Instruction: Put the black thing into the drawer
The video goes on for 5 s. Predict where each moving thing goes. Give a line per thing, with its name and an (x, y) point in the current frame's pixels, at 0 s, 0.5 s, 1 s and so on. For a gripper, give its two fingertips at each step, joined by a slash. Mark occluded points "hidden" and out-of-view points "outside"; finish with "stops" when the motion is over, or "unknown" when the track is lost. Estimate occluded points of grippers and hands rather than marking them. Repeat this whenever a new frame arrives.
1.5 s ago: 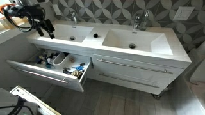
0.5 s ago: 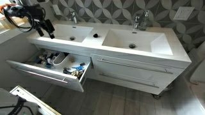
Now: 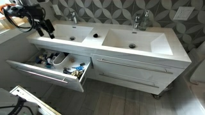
small black makeup brush: (95, 35) (95, 35) (95, 35) (95, 35) (95, 35) (95, 35) (95, 35) (95, 35) (95, 35) (94, 36) (87, 39)
gripper: (53, 38)/(44, 36) (54, 38)/(44, 35) (67, 29)/(58, 28) (80, 28)/(73, 26) (87, 31)/(82, 29) (88, 32)/(83, 30) (93, 35)/(88, 32) (96, 36)/(92, 33) (97, 36)/(95, 34) (96, 36)/(95, 36) (90, 36)/(89, 36)

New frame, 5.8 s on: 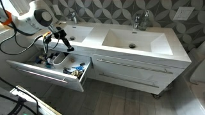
small black makeup brush: (70, 50) (71, 56) (72, 61) (73, 61) (74, 61) (77, 62) (81, 63) (82, 64) (82, 64) stops
gripper: (73, 50)/(72, 50) (70, 58)/(70, 57) (73, 62)/(73, 61) (74, 61)/(74, 61) (75, 62)/(75, 61) (78, 62)/(78, 61) (81, 63)/(81, 63) (83, 64)/(83, 64) (84, 64)/(84, 64) (83, 64)/(83, 63) (84, 63)/(84, 62)

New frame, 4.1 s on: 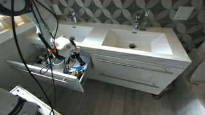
small black makeup brush: (82, 64) (83, 63) (83, 62) (84, 62) (85, 62) (86, 62) stops
gripper: (84, 64)/(84, 64) (83, 64)/(83, 63) (84, 62)/(84, 62) (85, 62)/(85, 61) (87, 62)/(86, 61) (88, 62)/(87, 61) (87, 63)/(85, 60) (84, 64)/(81, 59) (82, 64)/(78, 60) (79, 65)/(75, 61) (76, 64)/(71, 60)

